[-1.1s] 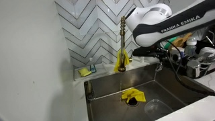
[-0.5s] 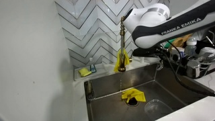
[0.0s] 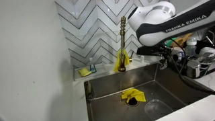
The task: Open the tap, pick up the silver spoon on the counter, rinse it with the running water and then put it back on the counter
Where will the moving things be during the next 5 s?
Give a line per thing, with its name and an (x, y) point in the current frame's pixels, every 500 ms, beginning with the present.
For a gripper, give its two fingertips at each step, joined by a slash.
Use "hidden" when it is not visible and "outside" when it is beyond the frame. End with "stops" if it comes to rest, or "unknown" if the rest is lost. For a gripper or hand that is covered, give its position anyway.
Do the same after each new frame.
gripper: (169, 57)/(168, 57) (183, 56)/(181, 56) (188, 57)/(187, 57) (205, 63)/(203, 62) outside outside outside outside outside outside outside

